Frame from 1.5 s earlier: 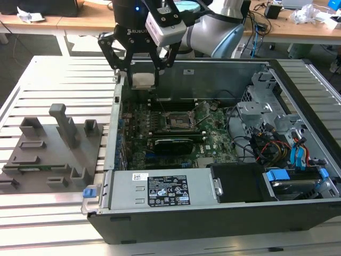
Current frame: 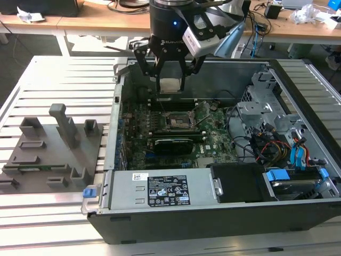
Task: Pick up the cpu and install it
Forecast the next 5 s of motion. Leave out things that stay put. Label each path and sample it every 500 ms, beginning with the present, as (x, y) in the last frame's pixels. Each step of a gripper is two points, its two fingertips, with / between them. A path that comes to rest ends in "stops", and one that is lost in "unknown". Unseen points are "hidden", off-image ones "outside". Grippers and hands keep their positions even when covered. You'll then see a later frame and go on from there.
silver square CPU: (170, 85) (175, 87) (180, 89) (182, 91) (183, 93) (184, 95) stops
gripper: (180, 89)/(160, 90) (186, 91)/(167, 92) (190, 92)/(171, 93) (193, 93)/(174, 94) (196, 96)/(178, 97) (194, 97)/(176, 98) (192, 100)/(175, 101) stops

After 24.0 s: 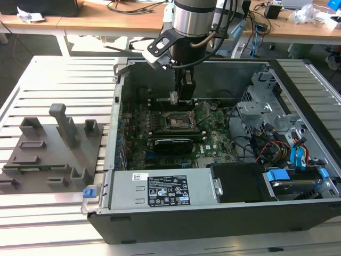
silver square CPU: (179, 98) (179, 98) (180, 99) (180, 100) (180, 101) (180, 102) (180, 103) (180, 104) (180, 106) stops
gripper: (180, 106)/(178, 95) (180, 107)/(179, 96) (181, 108)/(179, 97) (182, 108)/(179, 97) (182, 109)/(180, 98) (183, 110)/(180, 99) (183, 111)/(180, 100) (182, 113)/(180, 102) (182, 114)/(180, 103) stops

